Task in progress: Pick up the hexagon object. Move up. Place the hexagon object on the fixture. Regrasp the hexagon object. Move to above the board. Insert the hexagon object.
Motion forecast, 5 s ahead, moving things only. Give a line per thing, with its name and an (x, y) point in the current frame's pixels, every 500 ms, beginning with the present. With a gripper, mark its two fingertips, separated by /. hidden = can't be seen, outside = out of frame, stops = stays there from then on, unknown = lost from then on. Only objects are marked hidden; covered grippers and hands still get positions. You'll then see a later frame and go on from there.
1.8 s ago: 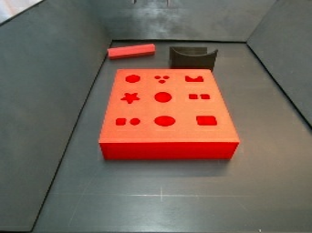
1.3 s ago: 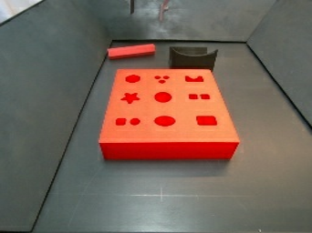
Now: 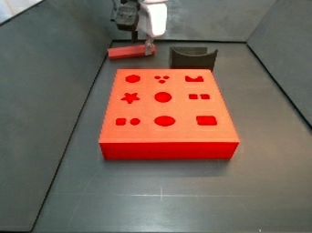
red hexagonal peg: (131, 51) (131, 51) (131, 52) (132, 53) (132, 50) (132, 40) (132, 25) (130, 8) (131, 2) (145, 18) (158, 24)
gripper: (149, 53)/(136, 44) (143, 59)/(134, 48) (140, 56)/(136, 52) (141, 59)/(137, 54) (141, 58)/(138, 53) (141, 45)/(137, 40) (142, 30)/(137, 26) (141, 13)/(136, 10) (141, 3)/(136, 0) (158, 23)/(147, 20) (175, 27)/(161, 26)

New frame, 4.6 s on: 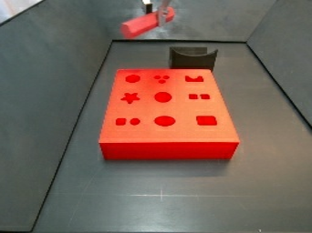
red hexagonal peg: (148, 22) (161, 24) (175, 18) (191, 3) (198, 4) (198, 20) (197, 36) (196, 44) (195, 48) stops
gripper: (162, 26)/(150, 23) (178, 28)/(163, 26) (187, 15)/(172, 15) (199, 6)/(183, 8) (207, 6)/(192, 7) (204, 20)/(189, 21) (202, 45)/(188, 45) (201, 56)/(188, 56) (211, 50)/(182, 49) (216, 27)/(184, 25) (225, 9)/(190, 6)

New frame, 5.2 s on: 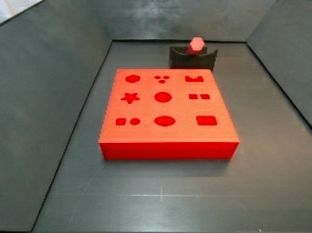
red hexagonal peg: (195, 48) (195, 48) (195, 48) (195, 48) (195, 48) (195, 48) (195, 48) (195, 48) (195, 48) hidden (196, 25)
gripper: outside outside outside outside outside outside outside (217, 22)/(184, 20) (213, 43)/(182, 43) (204, 48)/(190, 48) (207, 27)/(192, 27)

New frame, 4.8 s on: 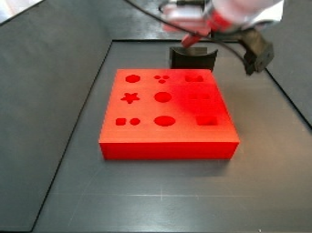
red hexagonal peg: (194, 35) (198, 11) (190, 0) (175, 2) (160, 4) (148, 7) (133, 15) (128, 23) (128, 31) (132, 37) (130, 43)
gripper: (206, 36)/(191, 36) (208, 10)/(193, 11) outside outside outside outside outside (128, 8)/(106, 6) (138, 10)/(118, 10) (142, 26)/(125, 24) (139, 32)/(123, 29)

